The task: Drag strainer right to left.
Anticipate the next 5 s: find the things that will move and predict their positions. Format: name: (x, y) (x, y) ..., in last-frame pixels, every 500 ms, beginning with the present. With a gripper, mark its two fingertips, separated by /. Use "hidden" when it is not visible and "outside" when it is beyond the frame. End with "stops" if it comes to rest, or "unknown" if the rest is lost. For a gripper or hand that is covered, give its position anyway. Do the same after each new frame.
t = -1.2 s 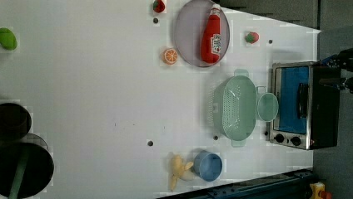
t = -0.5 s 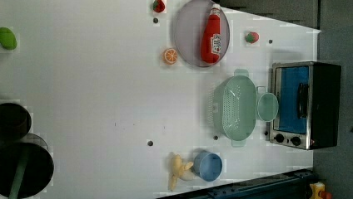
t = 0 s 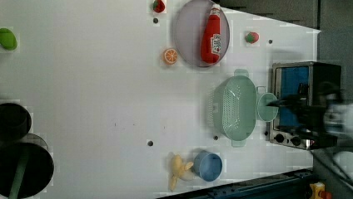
green oval strainer: (236, 108) (236, 108) (236, 108) (234, 107) (228, 106) (217, 104) (201, 108) (187, 104) (172, 101) (162, 102) (154, 104)
black robot gripper: (266, 104)/(277, 129) (234, 98)/(239, 121) (225, 96)/(226, 119) (222, 97)/(221, 120) (217, 96)/(217, 120) (205, 94)/(205, 118) (186, 99)/(187, 124) (171, 93)/(172, 120) (152, 89)/(154, 117) (139, 90)/(142, 119) (130, 93)/(133, 122)

